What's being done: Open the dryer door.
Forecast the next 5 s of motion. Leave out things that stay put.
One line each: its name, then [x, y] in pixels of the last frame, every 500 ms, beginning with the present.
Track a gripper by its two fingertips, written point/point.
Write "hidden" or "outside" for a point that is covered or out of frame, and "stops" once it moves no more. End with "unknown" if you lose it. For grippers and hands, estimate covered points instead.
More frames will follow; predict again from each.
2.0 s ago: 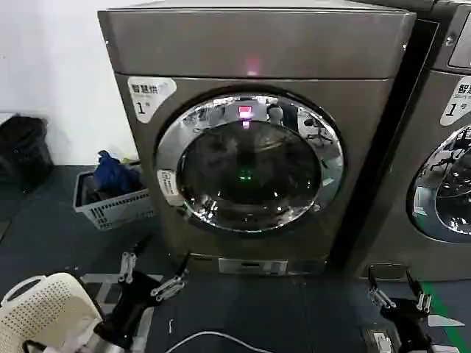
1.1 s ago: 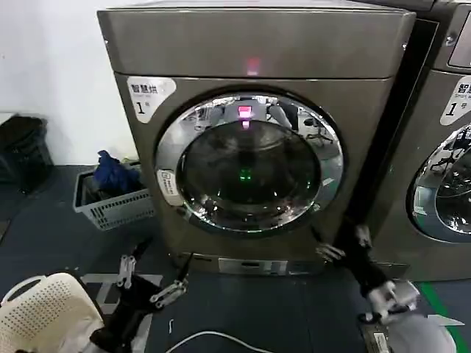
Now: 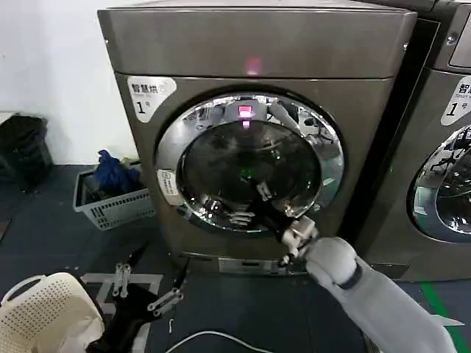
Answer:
round chrome and glass dryer door: [249, 163] [249, 163] [249, 163] [250, 164] [247, 170] [250, 186] [259, 209] [275, 227] [305, 237] [348, 242] [392, 247]
left gripper: [149, 241]/[189, 257] [145, 243]/[186, 258] [140, 243]/[182, 260] [137, 243]/[180, 260] [121, 239]/[163, 254] [109, 231]/[150, 246] [115, 218]/[151, 238] [156, 206]/[184, 233] [221, 203]/[242, 240] [268, 209]/[286, 249] [314, 215]/[331, 259]
right gripper: [218, 204]/[244, 177] [188, 197]/[213, 172] [169, 188]/[192, 165] [159, 187]/[181, 162] [157, 214]/[174, 181] [177, 258]/[179, 211] [222, 301]/[208, 245] [297, 305]/[295, 251] [383, 286]/[404, 240] outside outside

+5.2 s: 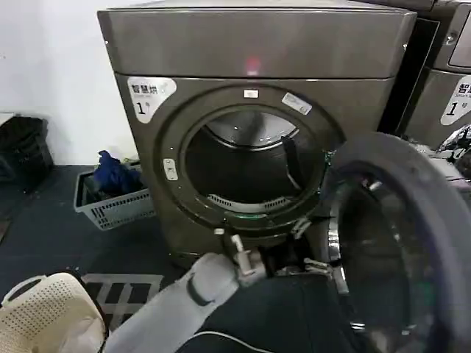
round chrome and glass dryer door: [407, 249] [432, 229] [437, 217] stops
left gripper: [330, 217]/[346, 263] [375, 212]/[400, 254] [394, 209]/[416, 250] [396, 217]/[414, 257] [364, 240]/[380, 284] [281, 248]/[288, 287] [190, 253]/[183, 268] [112, 258]/[107, 263] [74, 266]/[71, 273] [60, 279]/[58, 287] [57, 295]/[55, 302]

